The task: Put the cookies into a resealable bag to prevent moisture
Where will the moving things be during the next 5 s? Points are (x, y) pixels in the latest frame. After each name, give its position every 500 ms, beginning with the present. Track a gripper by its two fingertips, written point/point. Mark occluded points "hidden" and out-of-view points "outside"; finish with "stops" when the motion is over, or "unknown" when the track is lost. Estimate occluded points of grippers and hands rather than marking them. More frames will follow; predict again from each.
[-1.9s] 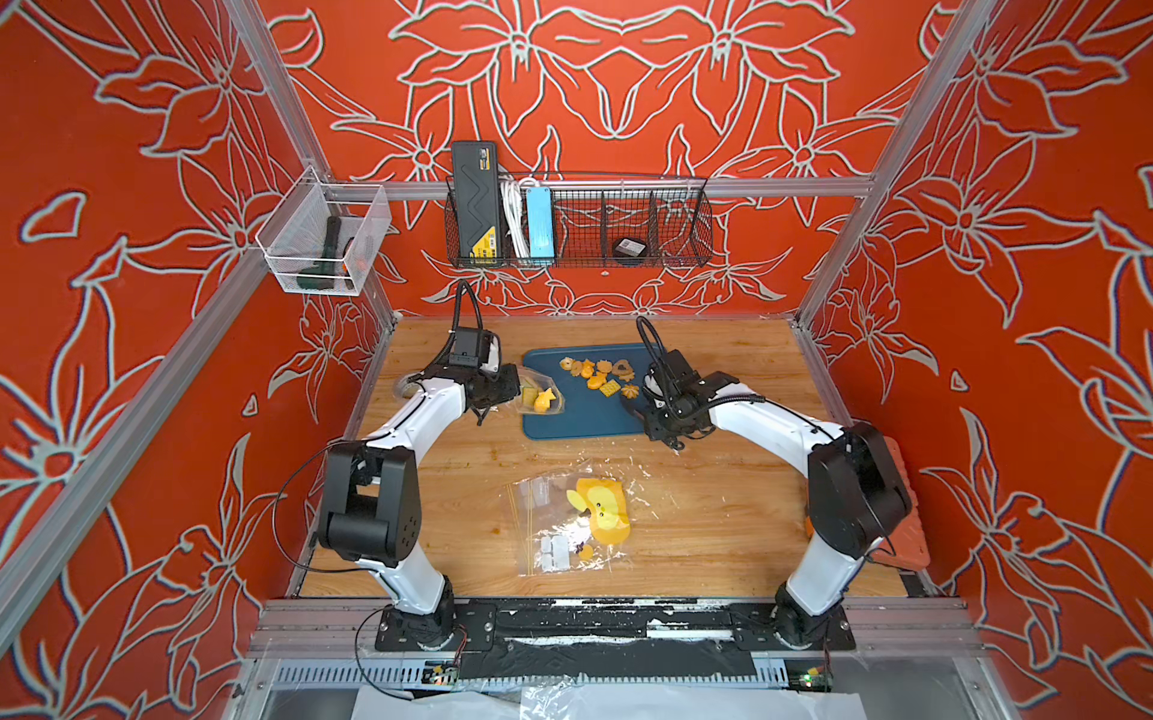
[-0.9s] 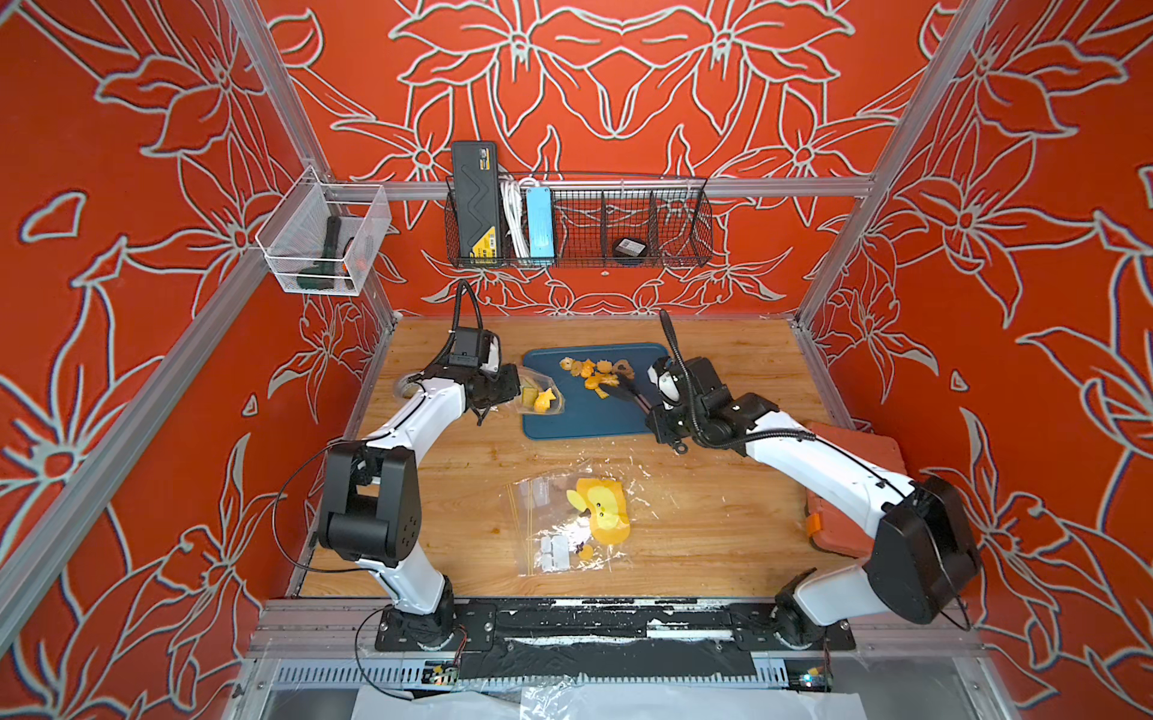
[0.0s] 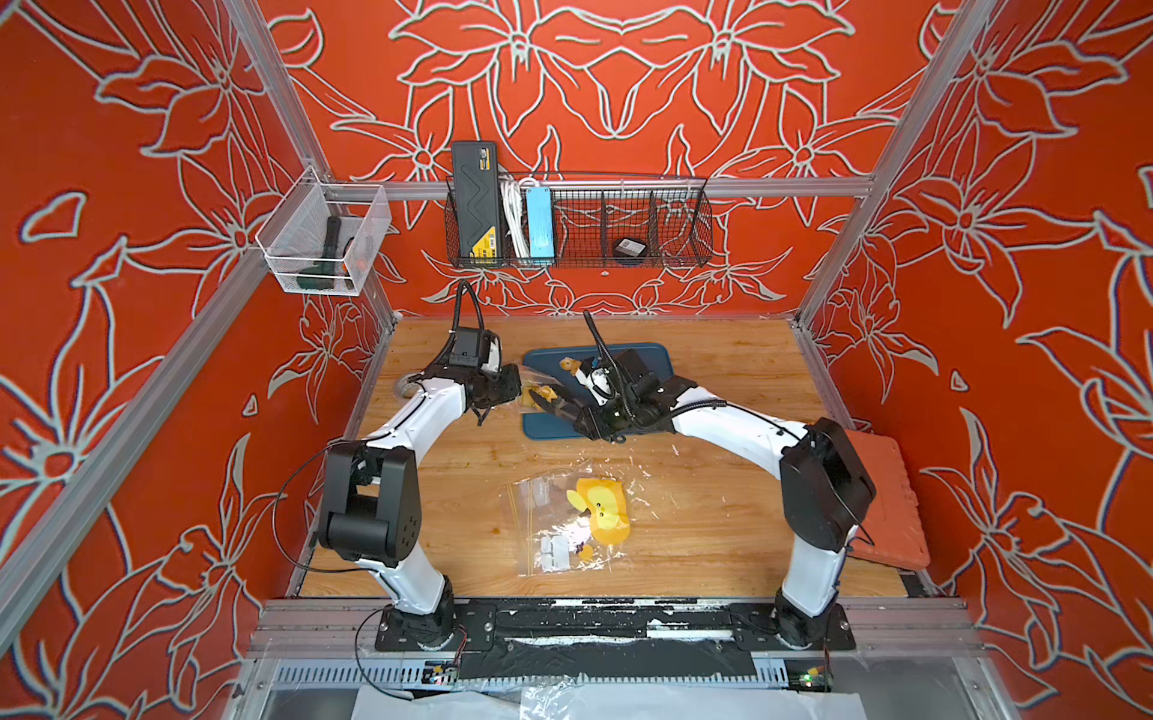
clear resealable bag with yellow print: (539, 392) (539, 392) (539, 392) (539, 392) (539, 392) (543, 394) (555, 398) (567, 402) (606, 432) stops
black tongs: (576, 410) (582, 412) (642, 431) (675, 449) stops
round orange cookie: (546, 392) (539, 401) (540, 403) (541, 403) (541, 403) (545, 405) (557, 411) (569, 416) (606, 445) stops
left gripper: (519, 380)/(519, 385) (519, 380)/(519, 385) (519, 380)/(519, 385) (519, 380)/(519, 385) (519, 380)/(519, 385) (525, 380)/(525, 385) (540, 379)/(540, 385) (555, 378)/(555, 385) (597, 400)/(597, 407) (603, 406)/(603, 414) (603, 407)/(603, 414)
right gripper: (589, 425)/(598, 412) (596, 430)/(607, 416) (647, 446)/(659, 436) (674, 460)/(688, 454) (665, 467)/(684, 462) (662, 463)/(682, 461) (665, 454)/(681, 461) (668, 445)/(680, 461) (662, 443)/(675, 461) (642, 438)/(654, 456) (631, 439)/(640, 453)

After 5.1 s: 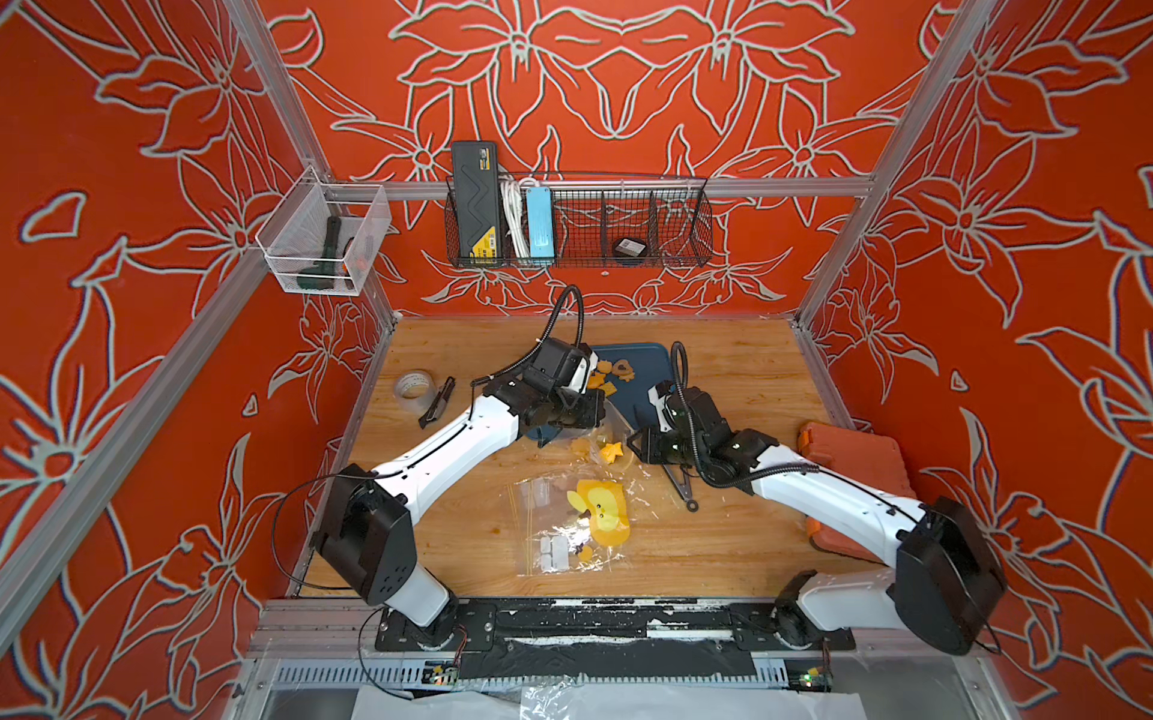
left gripper: (603, 407)/(603, 414) (602, 407)/(602, 414) (607, 412)/(603, 419) (600, 418)/(587, 441) (584, 419)/(580, 446) (593, 412)/(589, 436) (593, 410)/(589, 431) (590, 412)/(586, 427) (586, 414)/(584, 427) stops
right gripper: (629, 439)/(638, 452) (641, 425)/(645, 432) (650, 416)/(654, 421) (650, 401)/(654, 407) (643, 396)/(647, 401) (643, 396)/(647, 401) (643, 396)/(647, 401) (643, 396)/(647, 401) (642, 396)/(646, 401) (640, 392)/(646, 401) (654, 389)/(664, 408)

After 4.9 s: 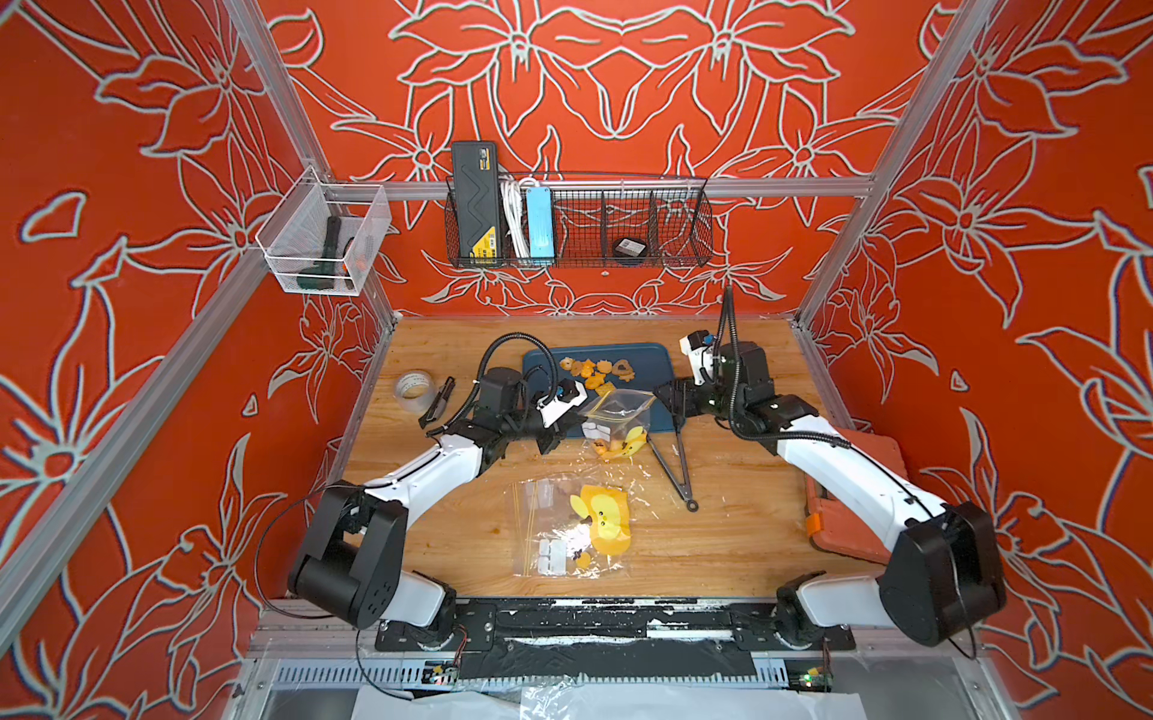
right gripper: (654, 387)/(663, 407) (654, 397)/(670, 414) (634, 398)/(652, 409) (638, 394)/(651, 403) (645, 400)/(653, 407) (647, 423)/(653, 428) stops

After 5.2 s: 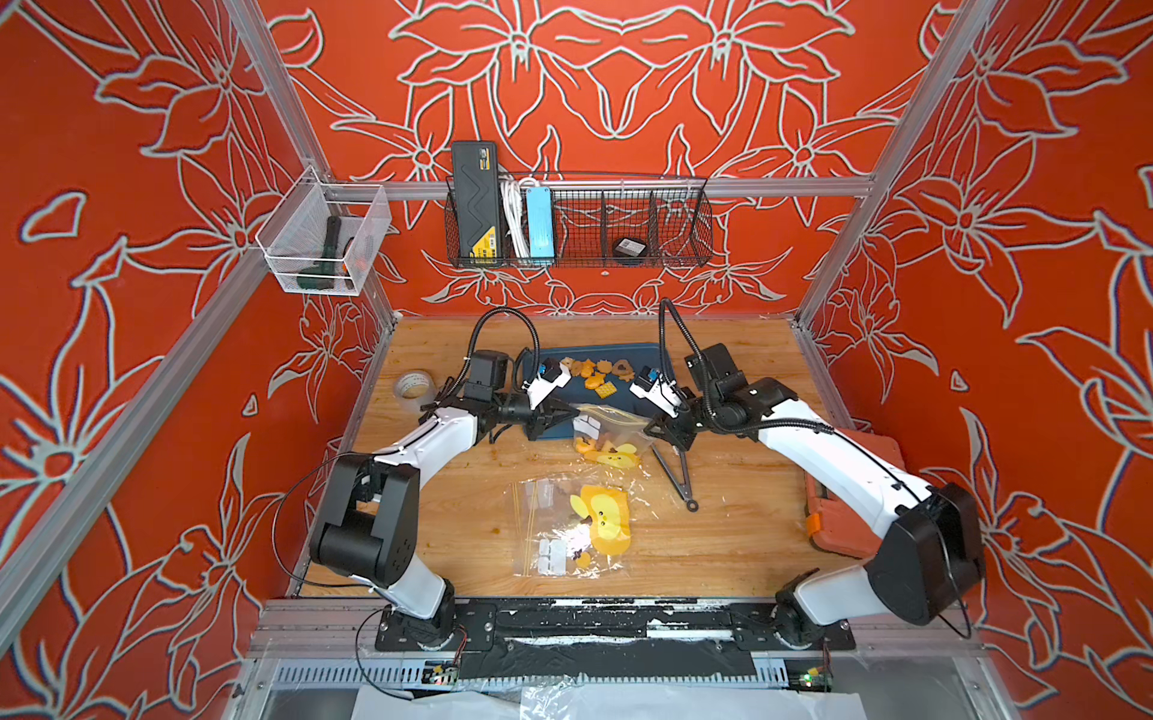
right gripper: (643, 428)/(649, 432) (638, 428)/(643, 432) (636, 421)/(641, 425) (627, 423)/(632, 427) (620, 422)/(626, 426) (617, 416)/(623, 420) (612, 411)/(617, 414) (604, 409)/(609, 412) (596, 409)/(601, 412) (589, 410)/(594, 414) (584, 407)/(589, 410)

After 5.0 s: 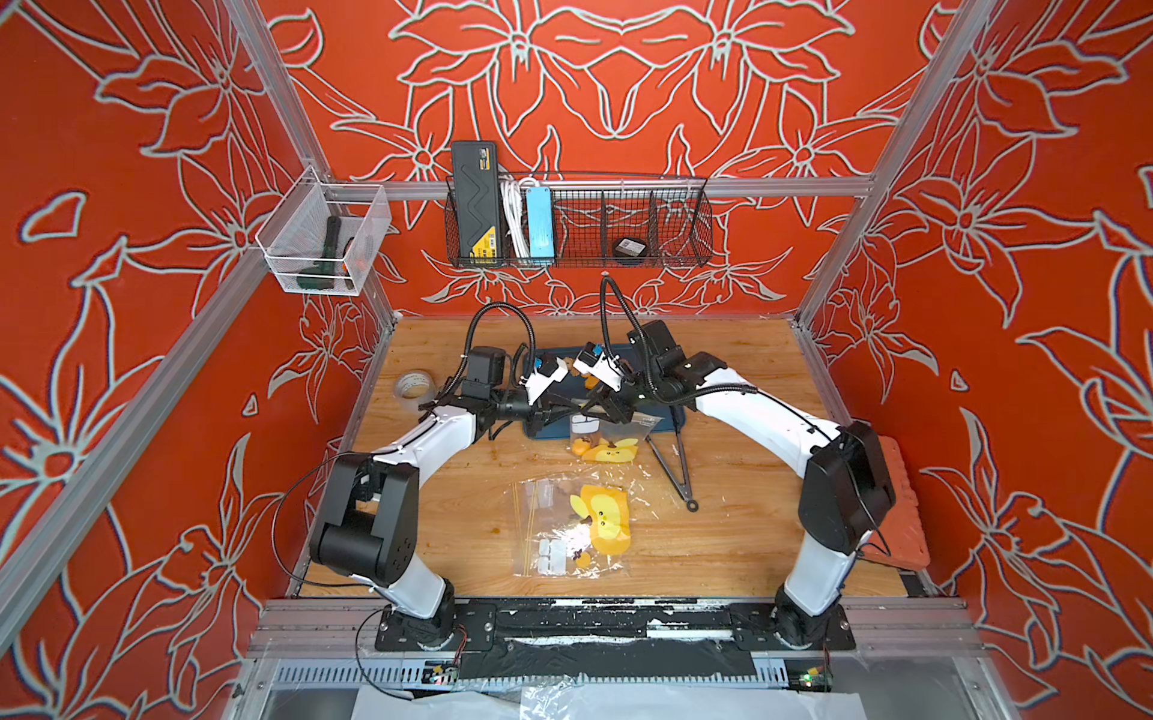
right gripper: (584, 407)/(589, 410) (582, 405)/(587, 409) (590, 406)/(596, 410) (601, 407)/(607, 410) (617, 410)/(622, 414) (636, 412)/(641, 416) (641, 416)/(647, 419) (631, 412)/(637, 416) (624, 409)/(629, 412) (635, 411)/(641, 415) (647, 414)/(652, 417)

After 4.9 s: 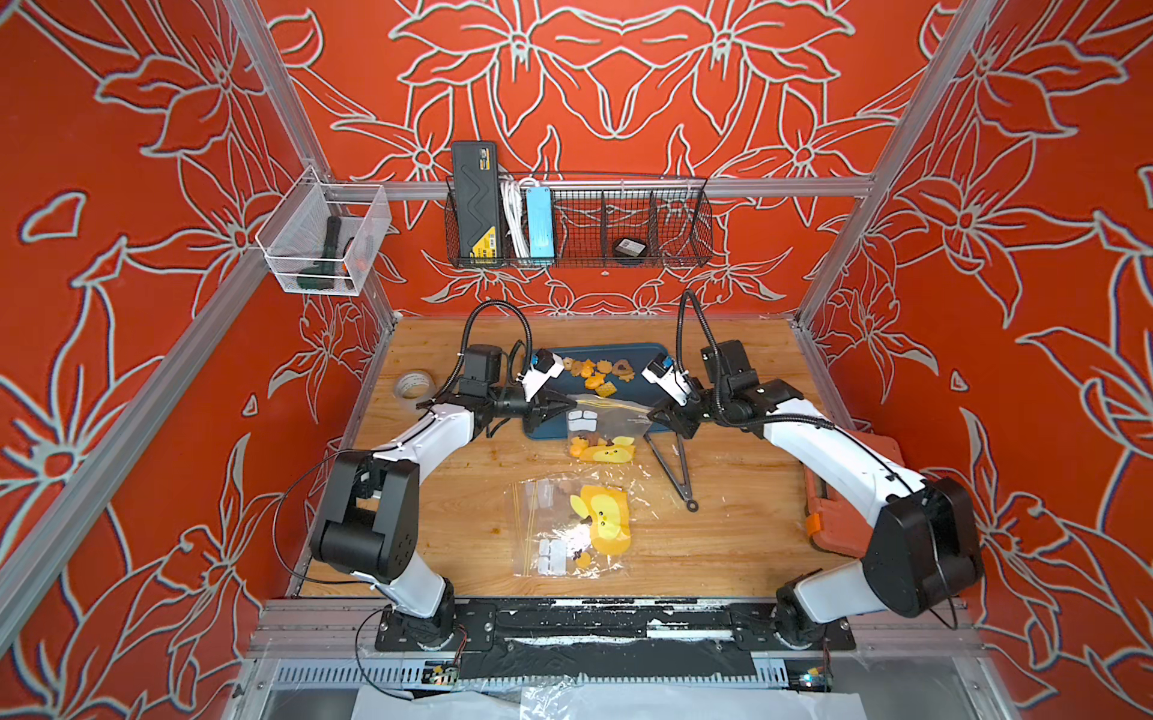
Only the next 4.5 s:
clear resealable bag with yellow print: (603, 430) (603, 430) (603, 430) (604, 432) (605, 432) (606, 432) (607, 432) (607, 431) (615, 425) (629, 408)
round orange cookie: (598, 454) (598, 454) (598, 454) (598, 454) (599, 454) (600, 454) (601, 454) (602, 454) (608, 453) (625, 439)
left gripper: (573, 401)/(571, 407) (591, 399)/(586, 407) (609, 397)/(602, 407) (631, 405)/(626, 412) (626, 405)/(620, 411) (620, 405)/(615, 410) (612, 405)/(607, 410) (590, 403)/(584, 410) (558, 399)/(546, 416) (546, 384)/(534, 408)
right gripper: (647, 414)/(652, 418) (646, 413)/(651, 417) (645, 412)/(650, 416) (645, 412)/(650, 416) (645, 412)/(650, 416) (645, 411)/(651, 415) (646, 408)/(652, 411) (647, 406)/(652, 409) (655, 401)/(661, 405) (670, 381)/(675, 386)

